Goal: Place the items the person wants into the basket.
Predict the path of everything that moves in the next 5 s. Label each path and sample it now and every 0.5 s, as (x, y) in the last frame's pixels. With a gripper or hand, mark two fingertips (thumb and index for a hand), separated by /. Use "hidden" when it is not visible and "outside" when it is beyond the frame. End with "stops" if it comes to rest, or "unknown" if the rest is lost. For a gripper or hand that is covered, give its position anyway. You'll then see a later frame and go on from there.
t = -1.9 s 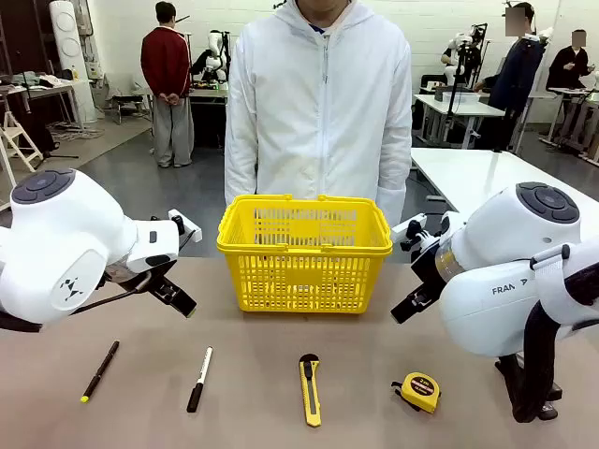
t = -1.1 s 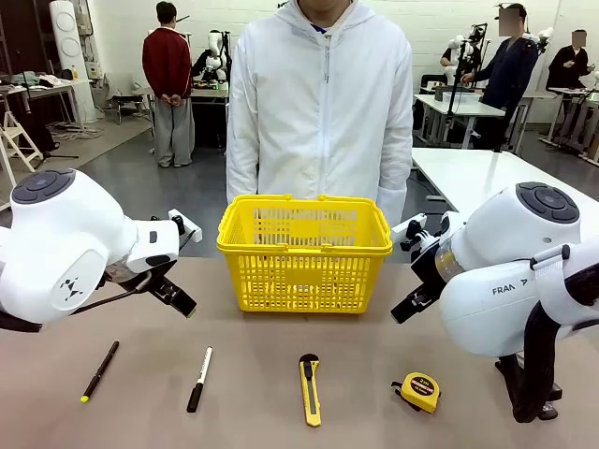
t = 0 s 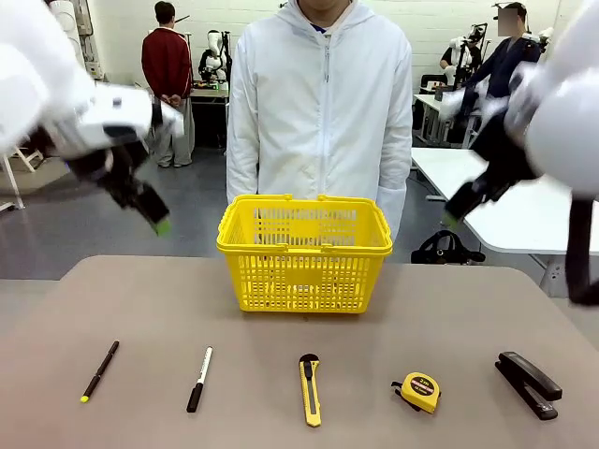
hand on the right: outside outside outside outside outside (450, 235)/(471, 239) (464, 271)/(498, 293) (467, 278)/(503, 305) (467, 277)/(502, 303) (466, 277)/(500, 304) (464, 278)/(497, 304)
robot's left gripper: (165, 238)/(132, 214) (163, 179)/(128, 154) (156, 176)/(124, 155) outside outside stops
robot's right gripper: (485, 208)/(446, 230) (498, 148)/(454, 170) (511, 149)/(467, 168) outside outside outside outside outside outside outside/(556, 280) (585, 333)/(538, 335)

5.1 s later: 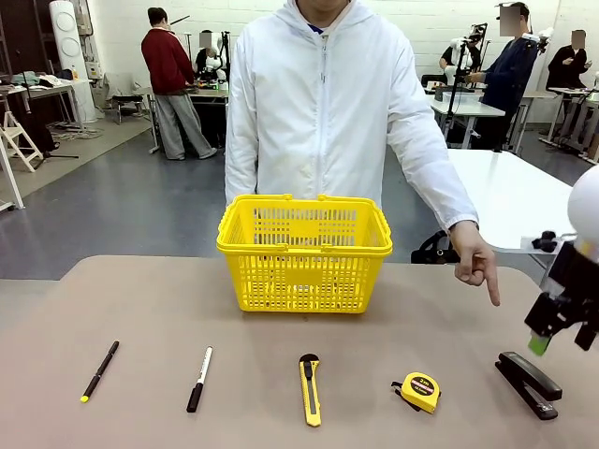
black stapler: (529, 384) (529, 384) (529, 384) (529, 384) (529, 384) (534, 383) (533, 374) (541, 258) (463, 199) (357, 191) (336, 212)
hand on the right: (463, 278)/(496, 305) (462, 280)/(494, 306) (462, 281)/(493, 308) (461, 282)/(492, 308) (461, 283)/(492, 309) (461, 283)/(492, 310) (454, 276)/(483, 301) outside outside outside outside
robot's right gripper: (582, 346)/(536, 349) (568, 370)/(526, 374) (565, 377)/(524, 380) (567, 385)/(526, 389) (550, 395)/(549, 395) (554, 393)/(548, 394) (557, 385)/(544, 387) (576, 262)/(562, 262) (495, 197)/(484, 196) (383, 195)/(374, 195) (355, 212)/(348, 214)

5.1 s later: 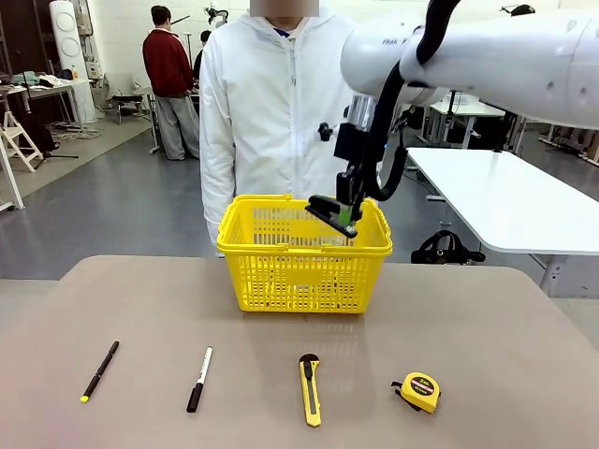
black stapler: (331, 216) (321, 247) (318, 244) (314, 251) (314, 291) (317, 287) stops
robot's right gripper: (351, 220)/(344, 223) (340, 252)/(334, 255) (337, 247)/(332, 250) (336, 238)/(322, 247) (334, 239)/(321, 247) (334, 235)/(319, 245) (405, 155)/(387, 161) outside/(595, 149) outside outside outside

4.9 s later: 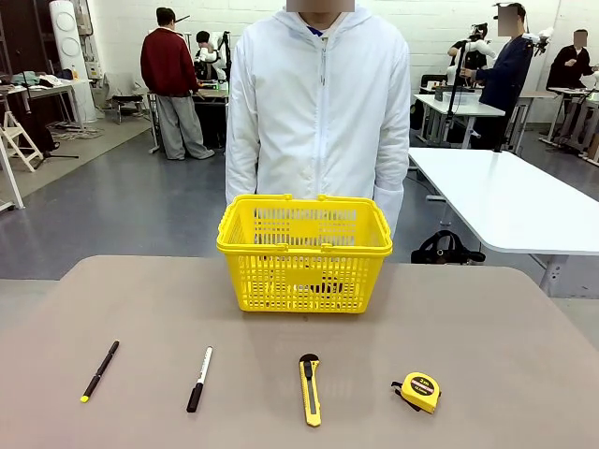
hand on the left: outside outside outside outside (288, 178)/(299, 187) (227, 239)/(222, 268) (222, 263)/(217, 298) stops
robot's left gripper: outside outside outside outside outside outside outside outside (136, 272)/(83, 261) (169, 348)/(116, 336) (171, 353)/(118, 342)

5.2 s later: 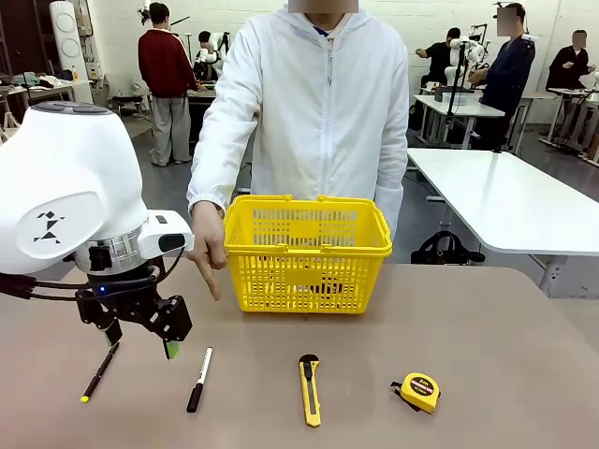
white marker with black cap: (200, 380) (200, 380) (200, 380) (200, 380) (200, 380) (200, 380) (200, 380) (201, 380) (201, 379) (189, 329) (184, 270)
hand on the left: (219, 265)/(217, 298) (217, 263)/(216, 297) (220, 259)/(216, 296) (221, 258)/(216, 295) (220, 257)/(216, 294) (218, 256)/(214, 293) (216, 255)/(212, 291) (214, 253)/(210, 289) (207, 249)/(202, 281) outside outside
robot's left gripper: (171, 353)/(119, 341) (207, 373)/(154, 368) (222, 407)/(169, 398) (220, 409)/(169, 399) (219, 408)/(168, 398) (219, 393)/(170, 388) (210, 394)/(189, 392) (200, 394)/(198, 394) (204, 393)/(195, 392) (194, 347)/(185, 345) (179, 282)/(169, 281)

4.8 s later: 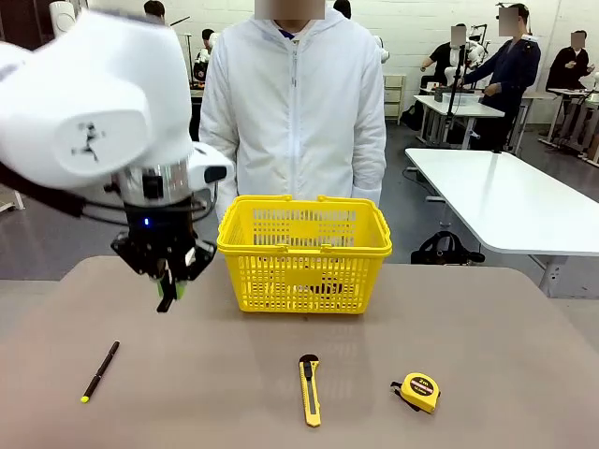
white marker with black cap: (177, 280) (195, 257) (212, 234) (235, 216) (275, 219) (287, 231) (280, 279) (275, 292) (278, 286) stops
robot's left gripper: (178, 292)/(168, 291) (179, 282)/(170, 281) (186, 272)/(178, 270) (234, 224)/(227, 222) (273, 220)/(268, 218) (283, 238)/(279, 235) (289, 245)/(266, 230) (290, 244)/(265, 228) (292, 242)/(264, 224) (282, 196)/(248, 182) (181, 230)/(143, 213)

